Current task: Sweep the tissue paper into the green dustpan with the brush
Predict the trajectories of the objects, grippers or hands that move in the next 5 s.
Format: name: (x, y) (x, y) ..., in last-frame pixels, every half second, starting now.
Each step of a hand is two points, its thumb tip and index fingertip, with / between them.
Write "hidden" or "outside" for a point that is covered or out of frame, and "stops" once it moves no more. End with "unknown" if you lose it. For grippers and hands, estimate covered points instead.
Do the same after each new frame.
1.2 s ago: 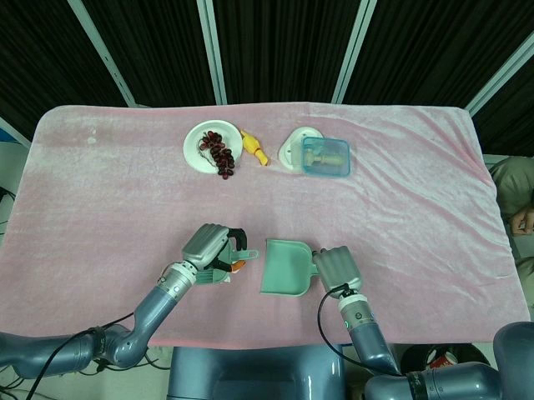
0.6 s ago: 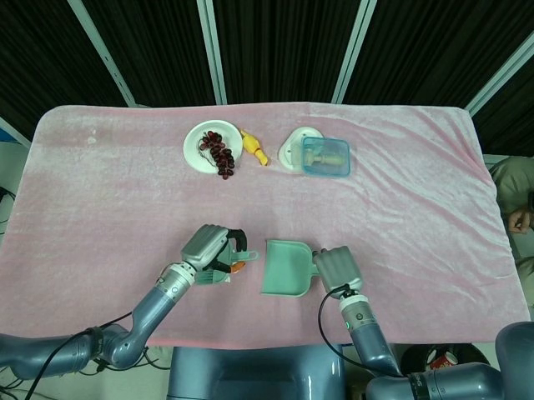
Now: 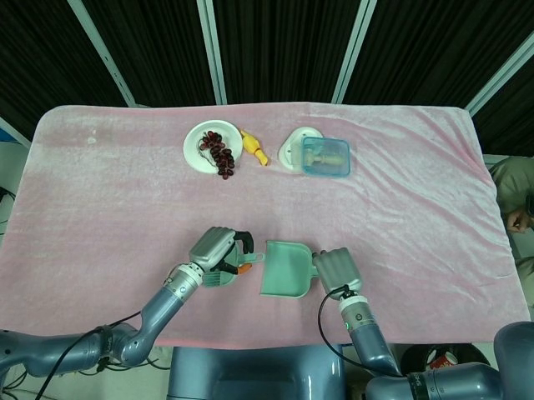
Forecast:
green hand brush: (227, 262) (256, 267) (285, 267) (258, 263) (247, 262) (264, 267) (285, 268) (297, 266) (277, 260) (290, 262) (305, 264)
green dustpan: (293, 269) (294, 270) (298, 267) (298, 268) (299, 268) (301, 268) (303, 268) stops
crumpled white tissue paper: hidden hidden hidden (262, 270) (262, 270) hidden hidden hidden (286, 273) (287, 273) hidden
left robot hand: (251, 264)/(251, 252) (279, 273)/(280, 262) (307, 275)/(308, 262) (281, 269)/(281, 257) (271, 266)/(270, 254) (287, 271)/(286, 259) (310, 273)/(309, 261) (322, 273)/(321, 260) (299, 264)/(298, 251) (312, 266)/(312, 254) (330, 269)/(329, 257)
right robot hand: (321, 277)/(315, 254) (322, 277)/(316, 253) (327, 275)/(320, 251) (327, 276)/(321, 253) (328, 276)/(322, 253) (330, 276)/(323, 252) (334, 277)/(327, 252) (336, 278)/(330, 253) (334, 278)/(326, 253) (336, 281)/(327, 254) (337, 286)/(329, 254)

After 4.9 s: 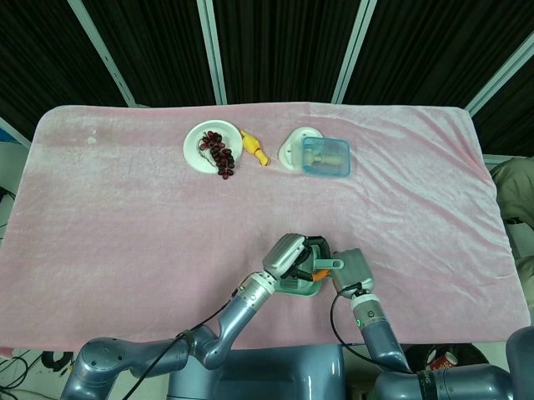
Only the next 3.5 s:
green hand brush: (305, 265) (306, 261) (281, 247) (224, 226) (194, 223) (176, 233) (171, 253) (172, 260)
left robot hand: (329, 270)/(328, 258) (333, 266)/(331, 254) (303, 254)/(304, 242) (249, 234)/(249, 222) (219, 234)/(220, 222) (203, 246)/(206, 235) (198, 262)/(201, 249) (192, 265)/(200, 239)
right robot hand: (337, 285)/(329, 254) (337, 288)/(329, 254) (336, 287)/(327, 253) (336, 286)/(327, 253) (339, 283)/(329, 252) (342, 287)/(328, 242) (347, 286)/(332, 236) (352, 284)/(338, 234)

